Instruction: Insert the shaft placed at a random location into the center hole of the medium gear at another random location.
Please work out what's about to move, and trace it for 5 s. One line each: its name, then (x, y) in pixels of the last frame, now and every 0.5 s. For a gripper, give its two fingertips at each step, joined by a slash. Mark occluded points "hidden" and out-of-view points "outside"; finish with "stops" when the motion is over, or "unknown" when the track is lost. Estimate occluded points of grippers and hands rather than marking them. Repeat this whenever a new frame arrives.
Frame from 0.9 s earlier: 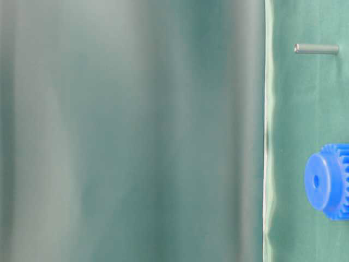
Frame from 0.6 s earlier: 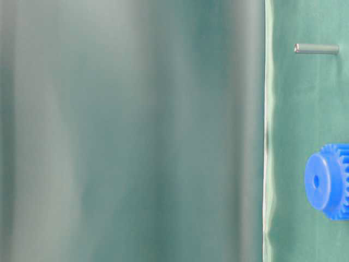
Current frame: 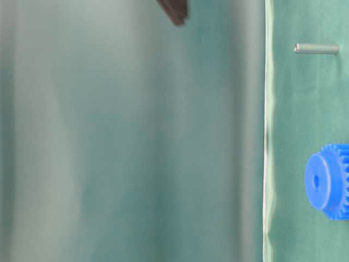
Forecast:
silver metal shaft: (317, 49) (317, 49) (317, 49) (317, 49) (304, 50) (282, 51) (258, 60) (258, 106) (260, 164) (262, 179) (280, 179)
black robot gripper: (179, 24)/(185, 17) (279, 47)/(264, 46) (304, 51)/(288, 48) (302, 56)/(290, 53) (288, 57)/(280, 54) (266, 57)/(261, 55) (242, 66)/(239, 64) (242, 113)/(238, 110) (241, 172)/(237, 168) (243, 186)/(239, 183) (261, 187)/(257, 183)

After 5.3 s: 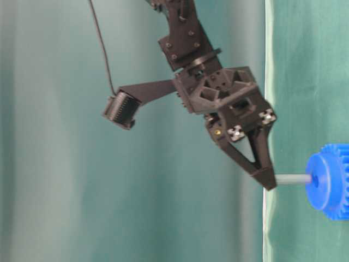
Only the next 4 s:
silver metal shaft: (289, 179) (278, 182) (269, 184) (288, 183) (318, 182) (328, 182) stops
black robot gripper: (270, 188)/(266, 184) (258, 191)/(254, 187) (249, 193)/(245, 189) (270, 193)/(265, 189) (301, 191)/(296, 188) (311, 191)/(305, 186) (292, 176)/(286, 171) (257, 149)/(252, 144) (222, 122)/(219, 117)

